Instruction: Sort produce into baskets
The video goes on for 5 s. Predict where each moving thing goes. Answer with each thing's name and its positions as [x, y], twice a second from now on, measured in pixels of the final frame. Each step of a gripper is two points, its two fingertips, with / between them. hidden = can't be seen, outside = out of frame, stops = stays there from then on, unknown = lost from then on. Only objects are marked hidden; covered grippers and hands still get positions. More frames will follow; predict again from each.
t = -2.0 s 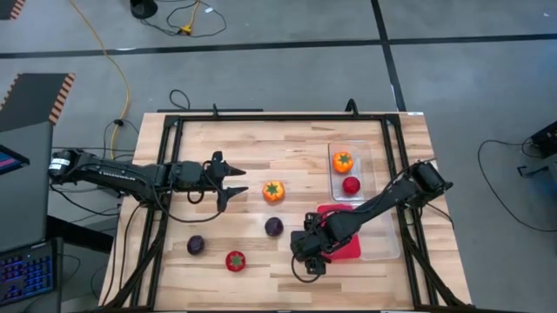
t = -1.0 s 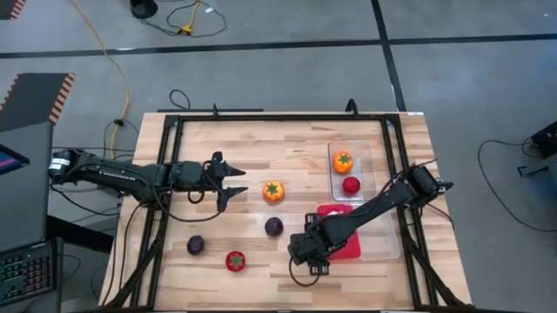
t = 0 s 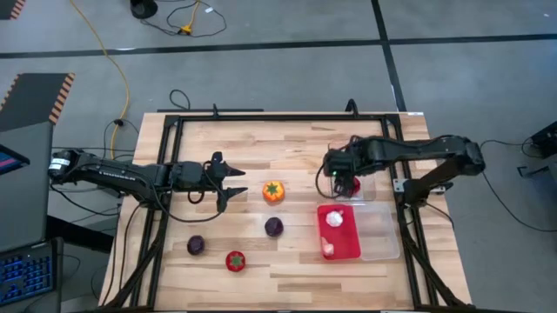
robot's left gripper: [246, 174]/[248, 188] [246, 174]/[248, 188] [246, 174]/[248, 188] [246, 174]/[248, 188] [246, 174]/[248, 188] [246, 174]/[248, 188] [247, 188]/[245, 204] [244, 200]/[239, 217] [242, 207]/[234, 228] [243, 232]/[237, 254] [235, 254]/[235, 276]
robot's right gripper: [339, 177]/[346, 158] [347, 173]/[356, 154] [348, 186]/[353, 167] [348, 191]/[352, 172] [353, 191]/[357, 172] [354, 192]/[358, 171] [349, 189]/[355, 168] [345, 192]/[351, 170] [341, 193]/[346, 171] [336, 192]/[341, 171] [331, 192]/[337, 171]

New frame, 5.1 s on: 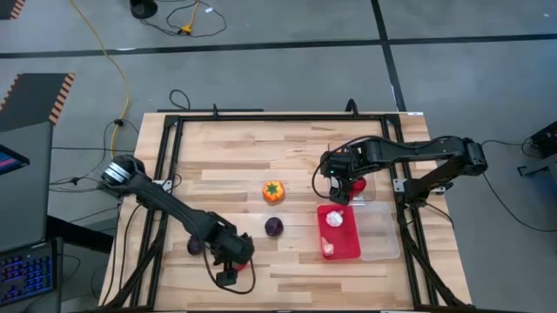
red tomato with green stem: [238, 262] [245, 288] [234, 296] hidden [226, 278] [237, 270] [246, 263] [250, 257] [249, 257] hidden hidden
robot's left gripper: [234, 256]/[234, 278] [236, 254]/[237, 275] [240, 272]/[238, 296] [233, 276]/[232, 300] [234, 265]/[234, 288] [234, 263]/[234, 286] [243, 254]/[246, 276] [253, 246]/[257, 267] [252, 247]/[256, 267] [251, 252]/[254, 268] [298, 216]/[299, 234]
robot's right gripper: [331, 192]/[336, 171] [331, 192]/[336, 171] [331, 193]/[336, 172] [328, 203]/[331, 180] [327, 207]/[330, 184] [327, 207]/[330, 184] [327, 207]/[330, 184] [327, 207]/[330, 184] [328, 207]/[330, 184] [331, 208]/[333, 185] [344, 206]/[345, 181]

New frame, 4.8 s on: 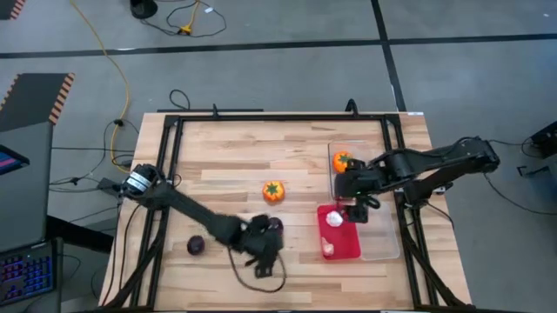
red tomato with green stem: hidden hidden [329, 162] [339, 173] [346, 181] [341, 178] [339, 177] hidden hidden [339, 177] [339, 177]
robot's left gripper: [275, 241]/[277, 258] [321, 177]/[324, 195] [339, 151]/[345, 167] [346, 163]/[351, 177] [347, 164]/[351, 183] [330, 142]/[333, 164] [271, 130]/[278, 152] [236, 146]/[243, 166] [234, 154]/[239, 174] [235, 159]/[239, 180] [235, 162]/[239, 183]
robot's right gripper: [340, 209]/[341, 186] [348, 201]/[347, 175] [349, 196]/[346, 169] [349, 195]/[346, 168] [349, 195]/[346, 168] [348, 195]/[345, 168] [341, 199]/[338, 172] [325, 197]/[325, 171] [307, 195]/[309, 171] [279, 194]/[280, 170] [270, 197]/[272, 175]

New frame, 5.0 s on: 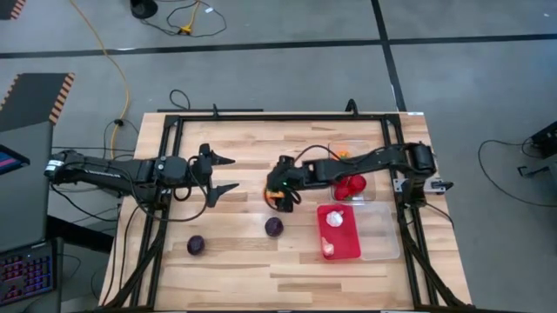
orange bell pepper: [273, 191] [273, 191] [275, 190] [287, 184] [316, 177] [337, 176] [343, 179] stops
robot's left gripper: [235, 162]/[239, 183] [234, 163]/[238, 183] [234, 162]/[238, 183] [234, 162]/[238, 183] [234, 165]/[238, 186] [234, 166]/[238, 187] [235, 167]/[238, 188] [237, 169]/[240, 189] [260, 187]/[262, 207] [278, 203]/[278, 224] [278, 210]/[278, 230]
robot's right gripper: [270, 197]/[272, 175] [272, 199]/[272, 178] [277, 200]/[276, 181] [284, 195]/[283, 177] [316, 184]/[320, 164] [344, 185]/[350, 166] [345, 185]/[351, 165] [344, 186]/[351, 165] [344, 186]/[351, 165] [345, 185]/[352, 163] [337, 191]/[342, 169]

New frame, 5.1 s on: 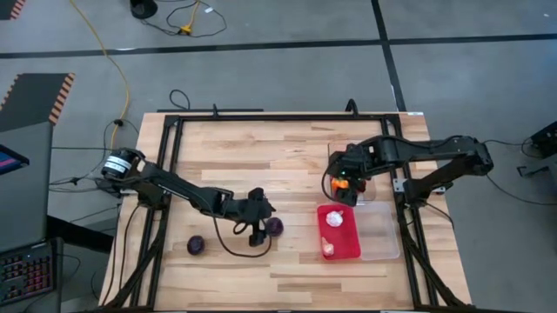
dark purple onion: [274, 227] [274, 227] [274, 227] [275, 227] [291, 216] [305, 199] [312, 191] [314, 191] [314, 191] hidden hidden
robot's left gripper: [277, 211]/[278, 231] [275, 217]/[276, 236] [275, 218]/[276, 235] [276, 219]/[276, 233] [290, 208]/[291, 223] [309, 185]/[310, 202] [312, 183]/[313, 200] [314, 181]/[316, 199] [314, 181]/[316, 199] [313, 180]/[315, 204] [303, 185]/[302, 210]
robot's right gripper: [335, 192]/[340, 169] [332, 193]/[336, 170] [325, 192]/[330, 170] [324, 192]/[329, 170] [323, 192]/[329, 170] [312, 197]/[319, 177] [313, 200]/[318, 181] [312, 204]/[315, 186] [312, 202]/[315, 188] [315, 203]/[317, 189] [354, 214]/[360, 199]

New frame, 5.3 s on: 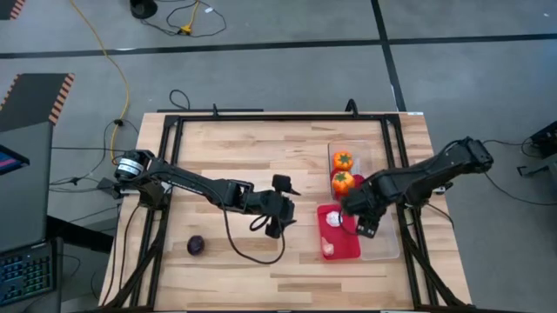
dark purple onion: [196, 245] [196, 245] [196, 245] [196, 245] hidden hidden hidden hidden hidden hidden [282, 230]
robot's left gripper: [300, 194]/[296, 218] [297, 203]/[291, 227] [256, 209]/[257, 233] [214, 216]/[223, 238] [196, 227]/[211, 245] [188, 234]/[205, 249] [190, 237]/[207, 252] [192, 240]/[207, 254] [204, 243]/[214, 253] [251, 226]/[258, 240] [292, 219]/[294, 236]
robot's right gripper: [368, 224]/[374, 208] [372, 232]/[377, 213] [371, 234]/[376, 213] [356, 242]/[360, 221] [342, 250]/[342, 228] [340, 250]/[340, 228] [340, 250]/[339, 229] [340, 250]/[339, 229] [337, 248]/[337, 226] [318, 238]/[313, 213] [310, 240]/[299, 215]

